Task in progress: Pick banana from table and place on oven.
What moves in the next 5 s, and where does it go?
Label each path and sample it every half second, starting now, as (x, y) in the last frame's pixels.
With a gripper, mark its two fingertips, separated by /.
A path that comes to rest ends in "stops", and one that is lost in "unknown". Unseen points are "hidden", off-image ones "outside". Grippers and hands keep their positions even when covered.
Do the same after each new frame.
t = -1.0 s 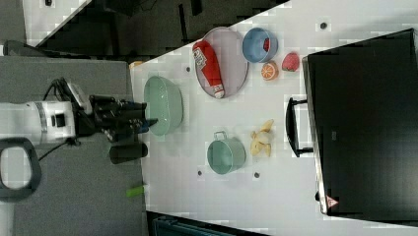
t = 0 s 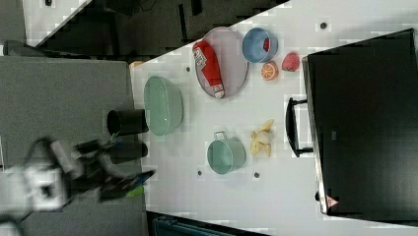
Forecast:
peeled yellow toy banana: (262, 139) (262, 139) (262, 139) (256, 140) (249, 142) (241, 144) (208, 146) (165, 147) (251, 155) (342, 162) (358, 152)
black robot gripper: (125, 145)/(155, 171) (179, 135)/(202, 159) (232, 126)/(249, 146) (239, 128)/(254, 145) (239, 132)/(251, 145) (238, 135)/(249, 144) (205, 135)/(218, 145) (159, 134)/(175, 147) (245, 145)/(261, 158) (337, 156)/(351, 171) (319, 146)/(342, 166)

